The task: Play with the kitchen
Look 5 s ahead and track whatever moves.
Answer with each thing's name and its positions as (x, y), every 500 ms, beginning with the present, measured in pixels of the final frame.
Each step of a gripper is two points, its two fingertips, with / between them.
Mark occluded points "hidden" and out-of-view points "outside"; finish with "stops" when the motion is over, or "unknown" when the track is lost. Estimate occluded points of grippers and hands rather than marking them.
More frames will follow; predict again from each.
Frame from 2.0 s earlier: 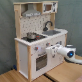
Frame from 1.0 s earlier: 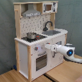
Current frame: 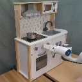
gripper: (44, 46)/(48, 47) (44, 45)/(47, 46) (44, 44)/(48, 46) (45, 43)/(48, 47) (47, 45)/(47, 45) stops

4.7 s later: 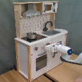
gripper: (47, 45)/(47, 45) (47, 45)/(47, 45) (47, 45)/(47, 45) (45, 46)/(50, 44) (45, 46)/(50, 45) (45, 48)/(50, 47) (46, 48)/(51, 47) (48, 49)/(52, 48) (49, 50)/(54, 49) (49, 53)/(53, 51) (48, 55)/(53, 53)

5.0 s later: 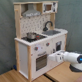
gripper: (48, 55)/(53, 53) (48, 56)/(53, 54) (48, 56)/(53, 54) (48, 55)/(53, 53) (46, 54)/(52, 52) (43, 53)/(48, 51) (39, 53)/(45, 51) (37, 52)/(42, 50) (34, 51)/(39, 49) (33, 50)/(38, 48) (36, 49)/(36, 49)

